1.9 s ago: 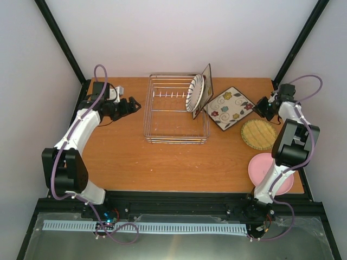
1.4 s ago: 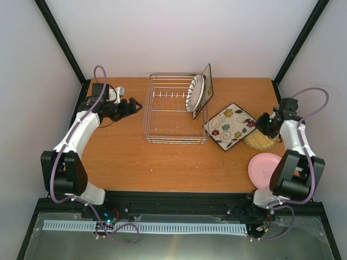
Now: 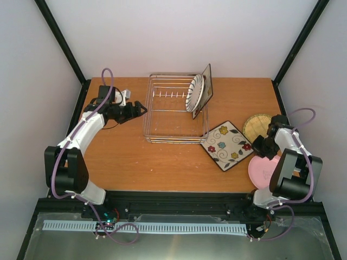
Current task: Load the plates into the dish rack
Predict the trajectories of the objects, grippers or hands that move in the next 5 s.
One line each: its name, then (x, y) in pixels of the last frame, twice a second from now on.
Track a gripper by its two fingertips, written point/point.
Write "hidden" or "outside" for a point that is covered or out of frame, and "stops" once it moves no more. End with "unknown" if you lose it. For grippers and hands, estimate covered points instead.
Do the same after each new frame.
square floral plate: (228, 146) (228, 146) (228, 146) (228, 146) (228, 146) (228, 149) (228, 158) (228, 161) stops
round pink plate: (271, 174) (271, 174) (271, 174) (271, 174) (271, 174) (272, 176) (277, 182) stops
robot's left gripper: (134, 116)/(147, 111) (133, 116)/(147, 111) (131, 121)/(145, 116) (130, 121)/(144, 116) (129, 122)/(144, 117) (129, 123)/(144, 117) (129, 123)/(144, 118) (130, 121)/(144, 116) (132, 119)/(147, 115) stops
robot's right gripper: (256, 154)/(256, 154) (254, 152)/(258, 155) (235, 119)/(245, 123) (226, 119)/(238, 121) (221, 121)/(233, 123) (223, 124)/(235, 126) (227, 134)/(239, 137) (225, 116)/(239, 119) (213, 113)/(225, 115) (202, 119)/(214, 119) (204, 123)/(211, 123)

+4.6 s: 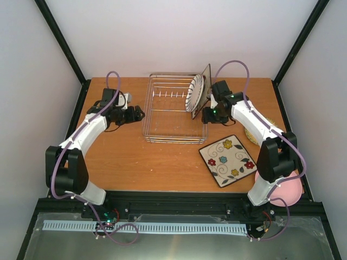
wire dish rack: (176, 108) (176, 108) (176, 107) (175, 105) (169, 101) (162, 99) (159, 99) stops
black-and-white striped plate: (195, 93) (195, 93) (194, 92) (191, 88) (184, 85) (178, 83) stops
square dark-rimmed plate: (203, 92) (203, 92) (201, 90) (198, 86) (191, 82) (185, 81) stops
robot's left gripper: (131, 118)/(145, 115) (132, 117)/(145, 114) (133, 119)/(146, 115) (142, 121)/(149, 120) (138, 120)/(140, 120) (126, 119)/(128, 119) (119, 122)/(129, 120) (108, 120)/(122, 116) (135, 156)/(149, 156) (156, 153)/(171, 151) (162, 154)/(177, 152)
robot's right gripper: (203, 121)/(214, 120) (205, 124)/(210, 124) (207, 124)/(207, 124) (205, 119)/(205, 119) (197, 113)/(197, 113) (190, 112)/(191, 112) (183, 113)/(188, 113) (184, 114)/(194, 113) (220, 120)/(234, 122) (229, 142)/(244, 148) (235, 145)/(249, 151)

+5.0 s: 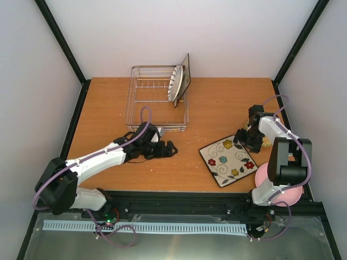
square floral plate: (228, 161) (228, 161) (228, 161) (219, 165) (216, 167) (216, 167) (216, 167) (217, 167) (219, 167) (222, 167) (211, 165)
robot's left gripper: (162, 154)/(177, 152) (163, 153)/(179, 151) (165, 151)/(180, 150) (165, 152)/(181, 151) (172, 160)/(187, 160) (173, 167)/(186, 165) (186, 168)/(196, 166) (187, 165)/(197, 162) (193, 162)/(199, 160) (195, 161)/(197, 160) (185, 158)/(187, 157)
robot's right gripper: (235, 145)/(250, 151) (236, 142)/(249, 149) (234, 140)/(247, 148) (223, 143)/(235, 151) (223, 135)/(236, 142) (233, 114)/(246, 122) (237, 114)/(250, 122) (235, 112)/(248, 121) (236, 112)/(248, 120) (235, 113)/(248, 121) (231, 118)/(243, 125)

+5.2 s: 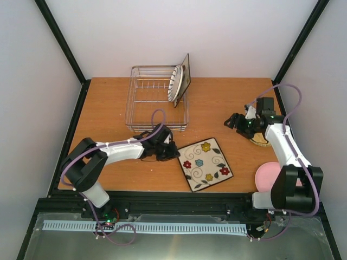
square floral plate: (205, 165) (197, 165) (193, 166) (193, 166) (193, 166) (193, 165) (193, 164) (191, 163) (186, 163) (180, 162) (178, 162)
robot's left gripper: (177, 155)/(179, 155) (166, 158)/(168, 157) (156, 156)/(157, 156) (155, 158)/(164, 155) (167, 170)/(176, 168) (172, 168)/(178, 166) (172, 168)/(174, 167) (169, 167)/(173, 166) (166, 165)/(169, 164) (159, 157)/(160, 157) (160, 157)/(160, 157)
robot's right gripper: (225, 123)/(237, 131) (214, 135)/(223, 143) (206, 139)/(214, 146) (207, 143)/(216, 149) (203, 149)/(210, 152) (203, 150)/(208, 152) (205, 149)/(206, 150) (202, 148)/(203, 149) (200, 149)/(201, 150) (192, 153)/(196, 156) (191, 154)/(195, 157)

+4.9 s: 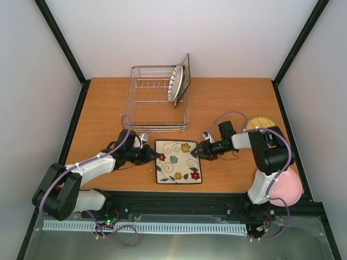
square floral plate: (178, 162) (178, 163) (177, 165) (175, 166) (174, 164) (172, 159) (172, 148) (174, 134) (176, 127) stops
robot's left gripper: (159, 157)/(160, 156) (160, 159)/(160, 158) (157, 161)/(158, 161) (157, 164)/(158, 162) (154, 162)/(156, 160) (152, 154)/(153, 153) (151, 144)/(152, 143) (154, 127)/(155, 126) (156, 123)/(157, 123) stops
robot's right gripper: (191, 154)/(195, 157) (193, 155)/(195, 157) (192, 157)/(193, 157) (192, 157)/(193, 157) (190, 155)/(191, 155) (189, 151)/(189, 151) (188, 140)/(189, 140) (191, 120)/(192, 121) (192, 116)/(193, 117) (192, 119)/(193, 120) (190, 118)/(194, 121)

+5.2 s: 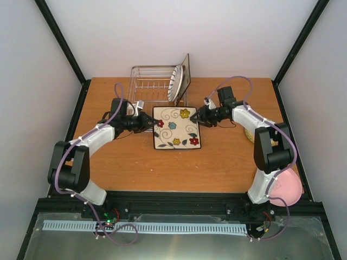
square floral plate: (177, 128) (177, 128) (175, 125) (173, 121) (170, 101) (166, 82) (164, 76) (162, 71) (161, 72) (161, 75) (161, 77)
robot's left gripper: (158, 123)/(159, 123) (159, 125)/(160, 124) (159, 121)/(161, 119) (139, 112)/(147, 105) (117, 106)/(128, 96) (114, 111)/(126, 100) (114, 121)/(127, 111) (115, 126)/(128, 116) (117, 127)/(129, 117) (118, 128)/(130, 118) (119, 130)/(131, 119)
robot's right gripper: (190, 119)/(194, 122) (190, 123)/(190, 124) (191, 120)/(191, 120) (188, 114)/(189, 114) (188, 86)/(189, 86) (174, 77)/(176, 77) (172, 64)/(173, 63) (164, 64)/(165, 64) stops

